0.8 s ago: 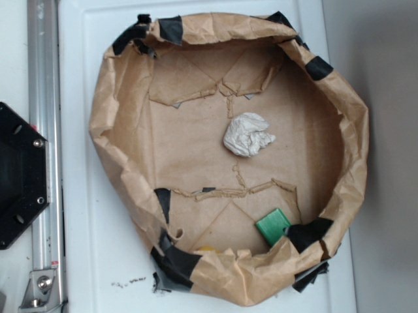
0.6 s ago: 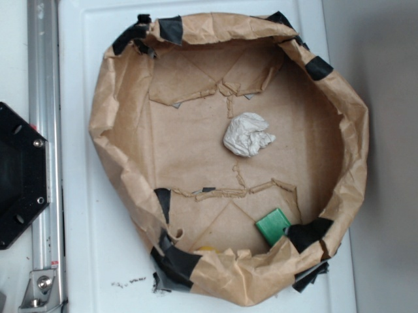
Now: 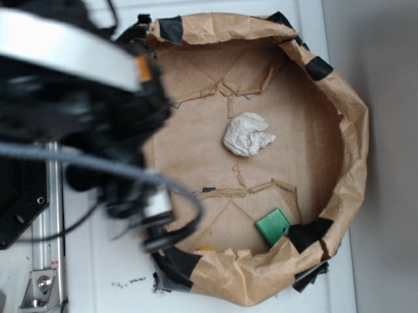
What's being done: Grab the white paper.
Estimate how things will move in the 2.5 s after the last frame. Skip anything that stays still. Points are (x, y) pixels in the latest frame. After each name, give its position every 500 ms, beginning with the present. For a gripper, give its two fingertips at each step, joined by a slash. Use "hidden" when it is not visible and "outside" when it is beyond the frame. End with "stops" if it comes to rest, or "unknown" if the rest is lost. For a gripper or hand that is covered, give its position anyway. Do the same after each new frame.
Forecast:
crumpled white paper: (248, 134) hidden (256, 142) (256, 143) (251, 147) (248, 150)
black robot gripper: (116, 199)/(116, 104) (220, 169)/(224, 99) (253, 168)/(257, 107) (259, 165)/(262, 123) (255, 167)/(258, 130) (251, 170)/(255, 132)

